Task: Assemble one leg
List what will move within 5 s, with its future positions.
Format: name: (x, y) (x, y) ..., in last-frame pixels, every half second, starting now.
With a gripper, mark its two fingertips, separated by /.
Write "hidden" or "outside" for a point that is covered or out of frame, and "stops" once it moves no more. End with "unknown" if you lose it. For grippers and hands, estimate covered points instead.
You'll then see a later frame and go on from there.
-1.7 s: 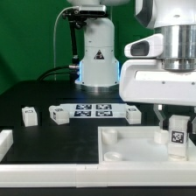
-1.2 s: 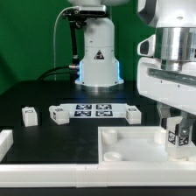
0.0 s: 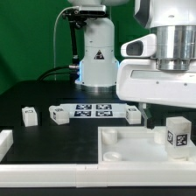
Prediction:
white tagged table leg: (178, 139) (178, 139) (173, 138) (169, 137) (179, 138) (179, 139) (179, 139) (179, 139) (179, 139) (177, 139) (172, 139)
white square tabletop: (147, 147) (147, 147) (140, 145) (135, 144) (147, 146) (147, 147) (147, 147) (147, 147) (147, 147) (146, 147) (140, 146)
gripper: (155, 129)/(193, 135) (154, 130)/(193, 132) (157, 131)/(188, 132) (164, 131)/(181, 132) (171, 131)/(188, 134) (171, 130)/(181, 135) (160, 127)/(192, 136) (158, 127)/outside (163, 127)/outside (162, 130)/(192, 130) (170, 129)/(185, 130)

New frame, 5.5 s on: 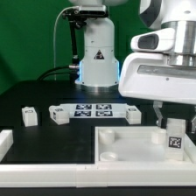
white tagged table leg: (175, 140) (177, 140) (179, 140) (179, 140) (179, 140) (179, 140) (179, 140) (179, 140) (179, 140) stops
gripper: (168, 129)/(186, 131) (169, 129)/(184, 133) (173, 127)/(180, 131) (170, 125)/(184, 134) (171, 127)/outside (163, 127)/outside (162, 128)/outside (173, 129)/(191, 131) (172, 128)/(190, 131) (171, 127)/(181, 130) (174, 126)/(175, 129)

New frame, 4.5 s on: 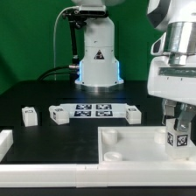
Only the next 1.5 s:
gripper: (171, 127)/(181, 130) (174, 126)/(175, 129) (177, 126)/(178, 129) (176, 125)/(179, 130)

